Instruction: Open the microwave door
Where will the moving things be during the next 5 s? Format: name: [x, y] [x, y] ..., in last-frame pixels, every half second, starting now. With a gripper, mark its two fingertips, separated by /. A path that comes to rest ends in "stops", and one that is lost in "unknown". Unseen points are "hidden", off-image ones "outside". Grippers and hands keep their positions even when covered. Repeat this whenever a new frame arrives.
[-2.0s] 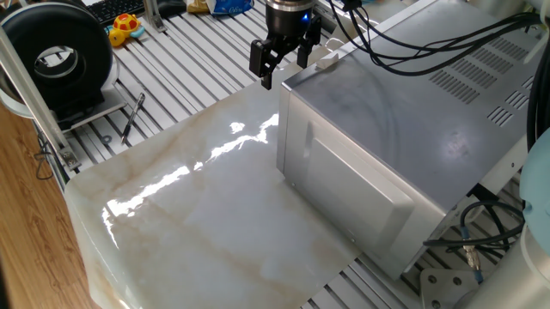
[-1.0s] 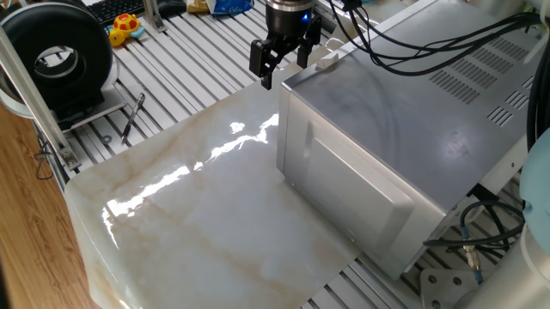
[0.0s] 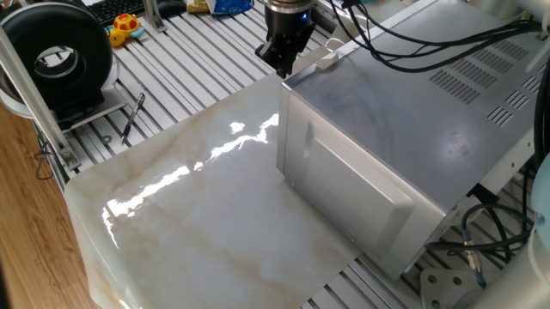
gripper: [283, 73]/[283, 72] [285, 72]/[285, 72] [287, 72]/[287, 72] [279, 75]/[279, 75] [275, 78]/[275, 78] [276, 75]/[276, 75] [271, 72]/[275, 69] [280, 70]/[285, 66] [285, 68]/[285, 67] [280, 73]/[290, 66] [274, 76]/[290, 66]

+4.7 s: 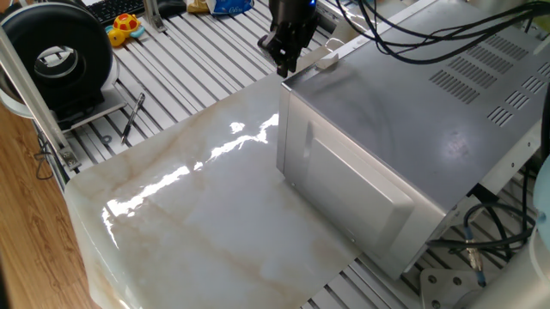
gripper: [277, 75]/[292, 65] [273, 76]/[287, 67] [277, 75]/[291, 67] [285, 76]/[298, 67] [289, 74]/[303, 65] [295, 69]/[309, 60] [295, 68]/[309, 59] [299, 68]/[313, 59] [300, 67]/[314, 58] [299, 68]/[312, 61] [299, 71]/[313, 63]

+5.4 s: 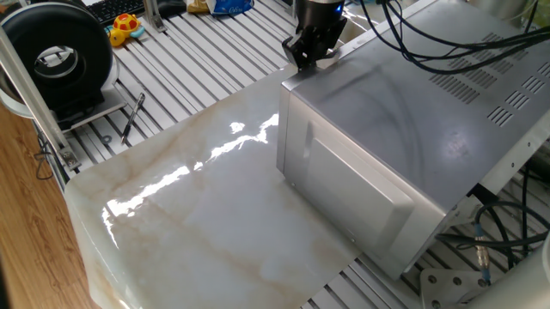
gripper: [300, 75]/[313, 68] [301, 77]/[312, 70] [306, 75]/[310, 73] [307, 73]/[307, 73] [299, 71]/[300, 71] [288, 68]/[288, 68] [279, 68]/[304, 50] [286, 61]/[302, 47] [298, 44]/[298, 44] [300, 42]/[300, 41] [310, 41]/[310, 41]

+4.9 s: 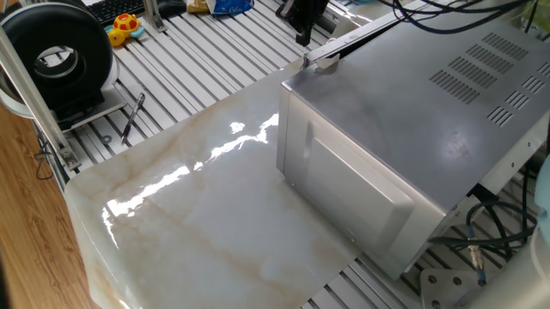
microwave door: [363, 68] [363, 68] [363, 68] [363, 68] [360, 63] [356, 59] [354, 56] [354, 55] [353, 53] [351, 51] [350, 49]
gripper: [302, 41]/[302, 41] [326, 44]/[326, 44] [335, 48]/[336, 48] [338, 53]/[339, 53] [337, 55]/[338, 55] [325, 46]/[325, 46] [296, 44]/[297, 44] [288, 49]/[288, 49] [299, 49]/[299, 49] [302, 42]/[302, 42] [292, 38]/[293, 38]

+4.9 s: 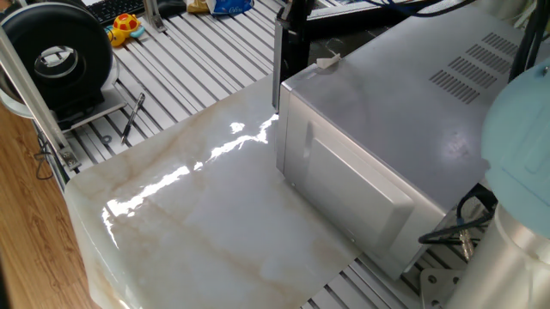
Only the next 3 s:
gripper: [294, 40]/[295, 40] [294, 30]/[294, 30] [293, 21]/[293, 21] [288, 23]/[288, 23] [278, 18]/[279, 18] [282, 11]/[282, 11] [278, 12]/[278, 12]

